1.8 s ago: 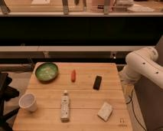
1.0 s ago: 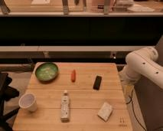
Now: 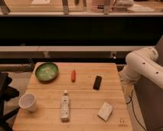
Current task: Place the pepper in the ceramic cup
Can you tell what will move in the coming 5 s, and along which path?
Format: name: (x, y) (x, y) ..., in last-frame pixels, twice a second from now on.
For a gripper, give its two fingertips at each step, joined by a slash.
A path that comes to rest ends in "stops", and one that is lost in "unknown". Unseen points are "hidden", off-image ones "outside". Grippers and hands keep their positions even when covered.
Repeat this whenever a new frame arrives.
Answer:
robot gripper: (128, 96)/(121, 81) (122, 92)/(117, 78) (117, 89)/(113, 75) (110, 86)/(105, 72) (106, 85)/(100, 70) (102, 83)/(94, 69) (101, 82)/(93, 68) (99, 81)/(90, 67) (98, 80)/(88, 66) (96, 79)/(86, 65) (94, 79)/(83, 65)

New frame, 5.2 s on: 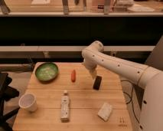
robot gripper: (94, 78)/(83, 65) (92, 78)/(81, 65) (91, 77)/(79, 65) (90, 77)/(76, 65) (88, 77)/(74, 67) (86, 78)/(72, 68) (84, 78)/(70, 69) (84, 78)/(69, 71) (84, 80)/(69, 73) (84, 80)/(69, 74) (84, 80)/(69, 75)

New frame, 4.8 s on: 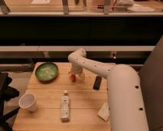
red pepper: (74, 76) (74, 76) (74, 76) (74, 76) (74, 76) (74, 76) (74, 76) (76, 77) (77, 77) (77, 77) (75, 76)
robot gripper: (84, 80)/(69, 75) (84, 81)/(69, 75) (84, 81)/(69, 75) (84, 80)/(69, 76) (84, 80)/(69, 76) (84, 80)/(69, 76) (84, 80)/(70, 76) (81, 79)/(74, 76) (81, 78)/(75, 75) (80, 77)/(75, 75) (78, 76)/(73, 74)

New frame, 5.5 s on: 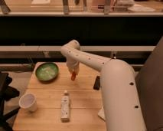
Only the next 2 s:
red pepper: (74, 75) (73, 75) (72, 76) (70, 76) (69, 77)
robot gripper: (77, 75)/(72, 73) (76, 75)/(71, 73) (75, 75)/(69, 74) (73, 76)/(68, 74) (72, 76)/(67, 75)

